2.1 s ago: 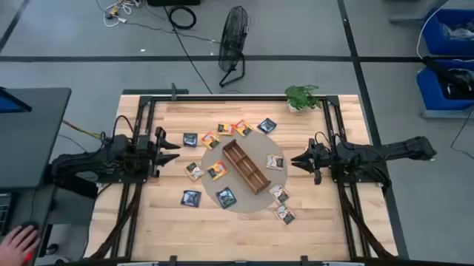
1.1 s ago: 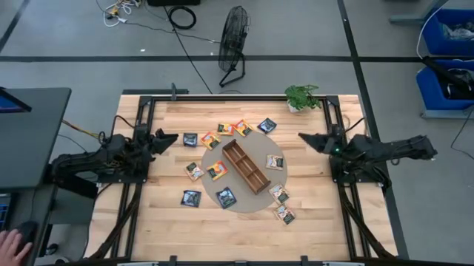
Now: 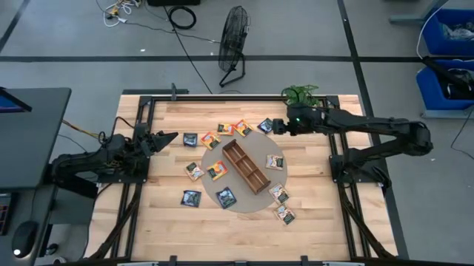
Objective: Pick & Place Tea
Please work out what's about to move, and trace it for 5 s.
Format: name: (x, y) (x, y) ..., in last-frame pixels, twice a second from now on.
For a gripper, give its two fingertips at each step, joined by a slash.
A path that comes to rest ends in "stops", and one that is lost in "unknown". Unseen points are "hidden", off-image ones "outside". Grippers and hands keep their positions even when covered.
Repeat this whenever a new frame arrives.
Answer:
dark blue tea packet: (267, 126) (267, 126) (267, 126) (267, 126) (267, 127) (269, 129) (271, 131) (272, 139) (269, 151) (264, 162) (260, 172)
robot's right gripper: (272, 128)/(282, 128) (267, 128)/(277, 127) (269, 124)/(279, 125) (267, 125)/(277, 126) (268, 126)/(274, 127) (270, 128)/(271, 128) (278, 126)/(278, 126) (278, 141)/(278, 141) (276, 149)/(276, 149) (266, 161)/(266, 161) (266, 174)/(266, 174)

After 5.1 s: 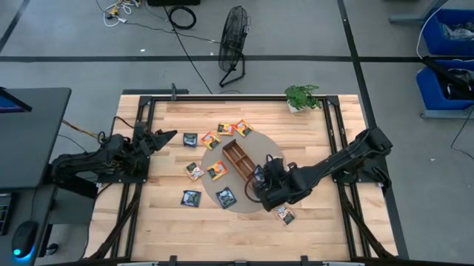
robot's left gripper: (178, 132)/(176, 133) (178, 132)/(176, 133) (178, 132)/(176, 133) (178, 132)/(176, 133) (178, 132)/(176, 133) (178, 134)/(176, 135) (180, 146)/(176, 148) (185, 166)/(182, 169) (189, 180)/(189, 184) (186, 187)/(186, 194) (185, 189)/(186, 197)
robot's right gripper: (265, 174)/(265, 174) (267, 174)/(267, 174) (266, 174)/(266, 174) (266, 173)/(267, 172) (264, 174)/(268, 171) (254, 177)/(260, 173) (244, 185)/(249, 179) (248, 184)/(252, 179) stops

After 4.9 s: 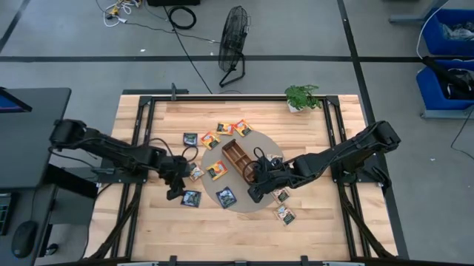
dark blue tea packet: (191, 198) (191, 198) (202, 189) (214, 178) (221, 173) (222, 170) (223, 168) (226, 166) (231, 168) (252, 170) (261, 174)
robot's left gripper: (185, 188)/(185, 195) (187, 193)/(187, 198) (188, 196)/(188, 196) (207, 184)/(207, 184) (219, 167)/(219, 167) (218, 167)/(218, 167) (220, 165)/(220, 165) (221, 163)/(221, 164) (221, 163)/(221, 166) stops
robot's right gripper: (248, 183)/(253, 178) (248, 182)/(253, 176) (247, 181)/(252, 175) (236, 178)/(241, 174) (228, 172)/(233, 171) (230, 168)/(235, 167) (229, 164)/(233, 163) (230, 164)/(232, 164) (236, 166)/(236, 166) (258, 168)/(258, 168) (265, 168)/(265, 168)

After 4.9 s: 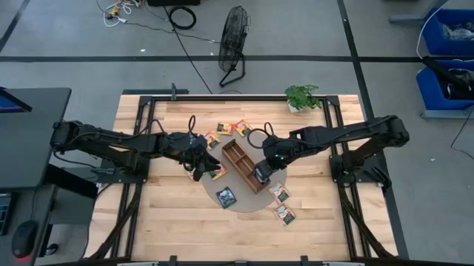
robot's left gripper: (220, 163)/(221, 168) (220, 164)/(220, 168) (219, 164)/(220, 168) (218, 164)/(219, 169) (218, 165)/(219, 170) (216, 174)/(215, 180) (220, 180)/(219, 186) (226, 184)/(224, 190) (232, 186)/(230, 191) (226, 188)/(224, 193) (227, 189)/(225, 194)
robot's right gripper: (265, 168)/(265, 168) (264, 172)/(264, 172) (262, 175)/(262, 175) (262, 175)/(263, 174) (257, 176)/(261, 172) (241, 178)/(245, 174) (241, 176)/(245, 171) (249, 175)/(254, 171) stops

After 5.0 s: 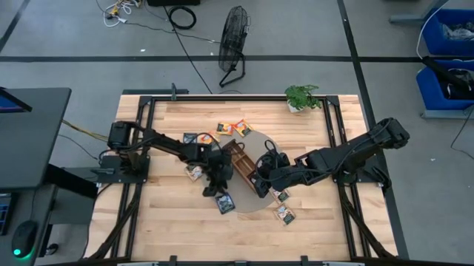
dark blue tea packet: (224, 203) (224, 204) (224, 204) (224, 205) (229, 195) (233, 186) (237, 177) (235, 158) (235, 155) (238, 157) (247, 165)
robot's left gripper: (227, 189)/(225, 194) (228, 192)/(226, 197) (229, 192)/(227, 198) (228, 196)/(227, 198) (230, 197)/(230, 197) (232, 193)/(232, 193) (236, 166)/(236, 166) (230, 145)/(230, 145) (231, 146)/(231, 146) (231, 145)/(231, 145) (224, 145)/(224, 151)
robot's right gripper: (251, 176)/(256, 171) (251, 176)/(256, 171) (251, 176)/(256, 171) (252, 176)/(256, 171) (253, 175)/(257, 171) (253, 175)/(258, 171) (249, 176)/(253, 171) (247, 166)/(253, 158) (240, 161)/(246, 153) (241, 156)/(241, 155) (253, 166)/(253, 166)

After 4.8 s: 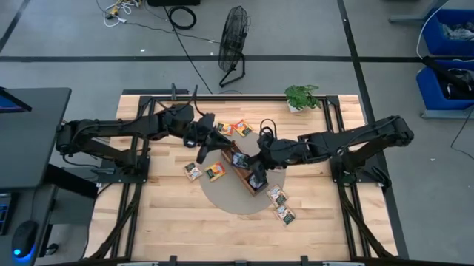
dark blue tea packet: (241, 160) (256, 172) (259, 173) (257, 172) (253, 173) (253, 175) (253, 177) (253, 178) stops
robot's left gripper: (231, 143)/(230, 147) (216, 149)/(216, 156) (218, 142)/(217, 148) (213, 132)/(211, 137) (213, 138)/(211, 143) (195, 139)/(194, 143) (193, 137)/(192, 141) (193, 137)/(192, 141) (193, 137)/(192, 141) (193, 135)/(193, 138) (189, 141)/(191, 144)
robot's right gripper: (246, 161)/(246, 161) (261, 170)/(261, 170) (261, 174)/(261, 174) (260, 171)/(260, 171) (260, 173)/(260, 173) (258, 174)/(258, 174) (259, 179)/(259, 179) (258, 178)/(258, 178) (255, 178)/(260, 172) (236, 161)/(241, 154) (245, 141)/(250, 134)

